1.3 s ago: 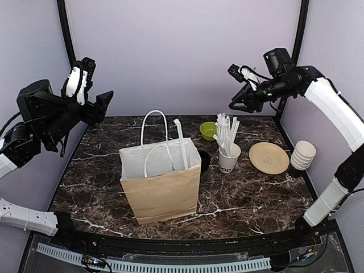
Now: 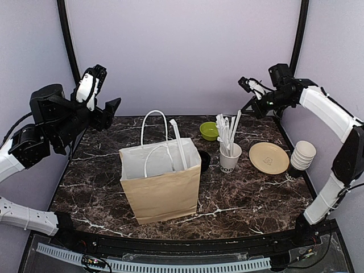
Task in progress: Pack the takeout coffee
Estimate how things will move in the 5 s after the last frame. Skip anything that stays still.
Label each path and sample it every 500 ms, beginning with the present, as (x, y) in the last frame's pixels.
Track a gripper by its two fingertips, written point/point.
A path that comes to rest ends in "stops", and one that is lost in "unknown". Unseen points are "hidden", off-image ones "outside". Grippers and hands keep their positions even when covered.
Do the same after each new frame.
white paper-wrapped straw: (233, 138) (244, 91) (234, 107) (194, 119) (171, 158) (157, 175) (152, 187) stops
white paper-wrapped straw: (183, 157) (183, 157) (183, 157) (183, 157) (183, 157) (183, 158) (182, 157) (180, 161) (178, 162) (173, 158) (173, 158)
left gripper: (120, 98)/(115, 105) (127, 96)/(123, 102) (123, 93)/(119, 99) (111, 89)/(107, 96) (107, 93)/(103, 100) (105, 99)/(101, 106) (110, 104)/(106, 110) (111, 105)/(107, 112) (112, 107)/(108, 113) (113, 103)/(109, 108) (107, 84)/(102, 87)
right gripper: (242, 111)/(241, 110) (261, 73)/(260, 71) (253, 65)/(253, 62) (212, 81)/(211, 78) (183, 125)/(182, 122) (168, 149)/(170, 142) (179, 118)/(179, 107) (168, 137)/(168, 128) (160, 150)/(160, 138) (199, 106)/(199, 87) (246, 85)/(245, 82)

